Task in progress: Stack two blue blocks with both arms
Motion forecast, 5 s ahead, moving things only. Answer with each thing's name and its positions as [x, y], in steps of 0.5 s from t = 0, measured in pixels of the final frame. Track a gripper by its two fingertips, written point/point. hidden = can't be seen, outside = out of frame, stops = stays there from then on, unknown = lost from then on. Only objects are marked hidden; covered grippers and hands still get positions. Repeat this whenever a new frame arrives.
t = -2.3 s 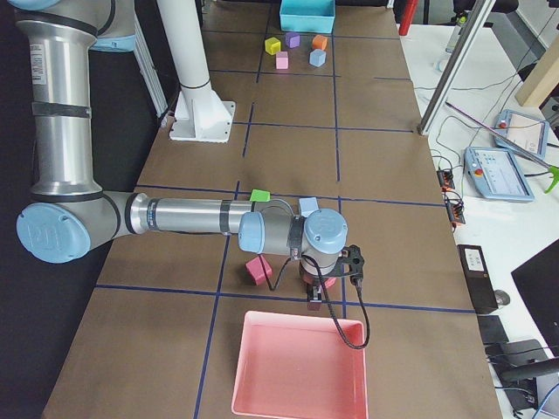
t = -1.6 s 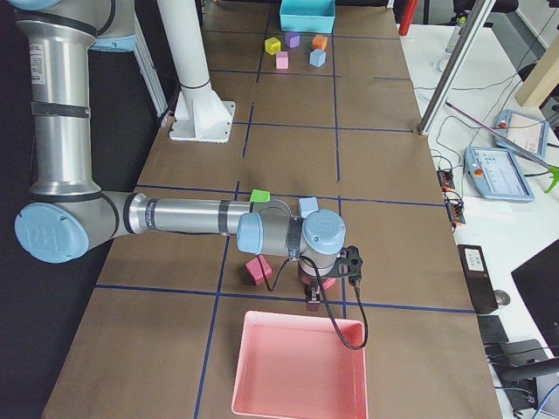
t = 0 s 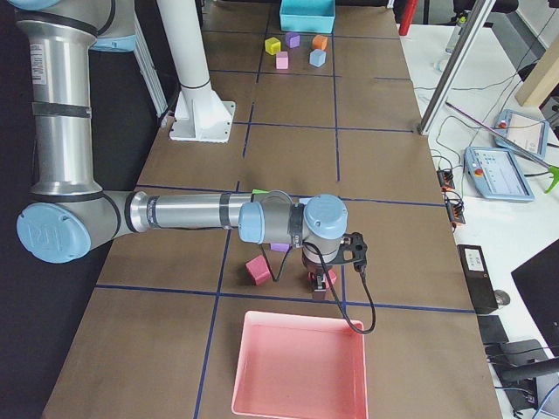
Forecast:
light blue block: [309, 209] [309, 209] [309, 209] [309, 209] [309, 209] [310, 209] [310, 209] [312, 182] [315, 148] [312, 136] [307, 129]
robot's right gripper: [313, 262]/[316, 294] [318, 226]/[324, 255] [313, 182]/[313, 206] [306, 187]/[306, 208] [303, 194]/[305, 214] [303, 200]/[306, 220] [304, 202]/[307, 217] [314, 187]/[316, 199] [313, 142]/[313, 152] [304, 114]/[303, 122] [302, 109]/[300, 117]

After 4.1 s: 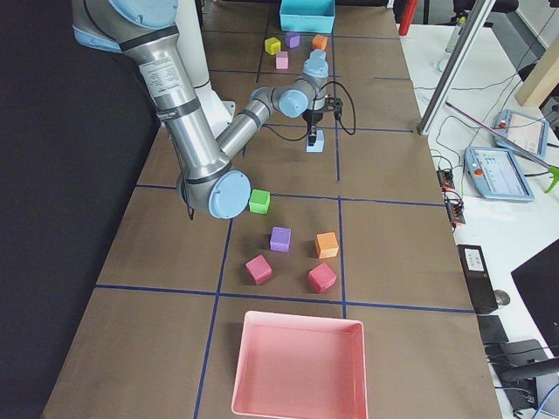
light blue block: [315, 141] [311, 134] [306, 127] [302, 120] stops
robot's left gripper: outside outside outside outside outside outside [330, 3]/[327, 7] [328, 26]/[321, 32] [323, 40]/[316, 46] [321, 46]/[314, 52] [319, 50]/[311, 56]
robot's right gripper: [310, 135]/[311, 145] [304, 111]/[302, 119] [301, 110]/[299, 118] [300, 114]/[298, 122] [301, 113]/[298, 124] [303, 103]/[299, 116] [305, 98]/[301, 112] [314, 99]/[311, 114] [322, 105]/[321, 121] [329, 108]/[328, 124] [333, 112]/[332, 128]

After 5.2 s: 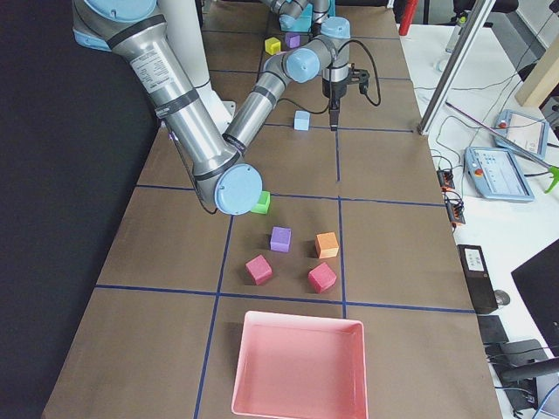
light blue block: hidden hidden hidden [326, 48] [326, 56] [320, 74] [314, 92] [310, 102] [309, 106] stops
robot's left gripper: [318, 52]/[311, 58] [317, 54]/[310, 60] [318, 54]/[313, 58] [325, 46]/[321, 50] [326, 51]/[324, 56] [318, 71]/[317, 76] [313, 89]/[312, 96] [307, 97]/[305, 104] [307, 102]/[305, 109] stops
robot's right gripper: [334, 114]/[334, 130] [339, 122]/[340, 139] [342, 131]/[345, 149] [341, 161]/[348, 181] [334, 203]/[342, 228] [332, 227]/[341, 254] [326, 247]/[333, 275] stops

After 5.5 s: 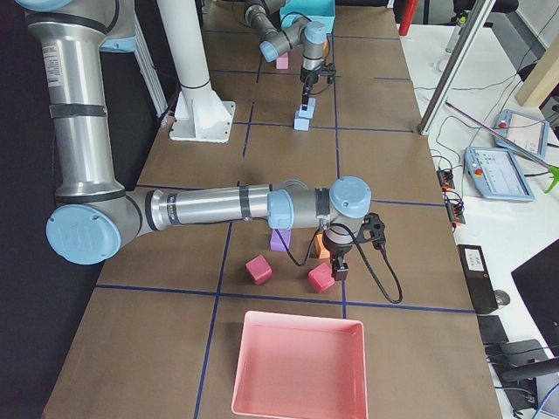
robot's left gripper: [306, 103]/[304, 110] [303, 104]/[302, 111] [301, 104]/[299, 110] [299, 105]/[297, 112] [299, 105]/[297, 112] [299, 105]/[296, 112] [301, 100]/[297, 111] [313, 79]/[311, 89] [317, 37]/[313, 45] outside/[319, 6] outside
robot's right gripper: [329, 245]/[335, 274] [329, 245]/[335, 274] [329, 245]/[335, 274] [329, 245]/[336, 274] [331, 244]/[337, 274] [332, 244]/[338, 273] [332, 244]/[338, 273] [328, 247]/[334, 277] [313, 259]/[318, 289] [308, 265]/[312, 295] [308, 265]/[312, 296]

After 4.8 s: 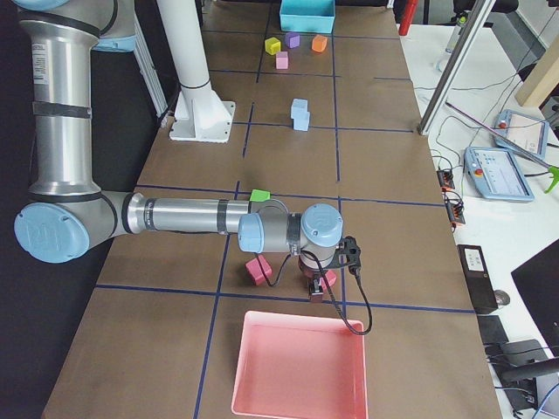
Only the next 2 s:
robot's right gripper: [309, 265]/[313, 295] [308, 268]/[311, 299] [309, 271]/[311, 303] [307, 274]/[309, 306] [306, 276]/[307, 308]

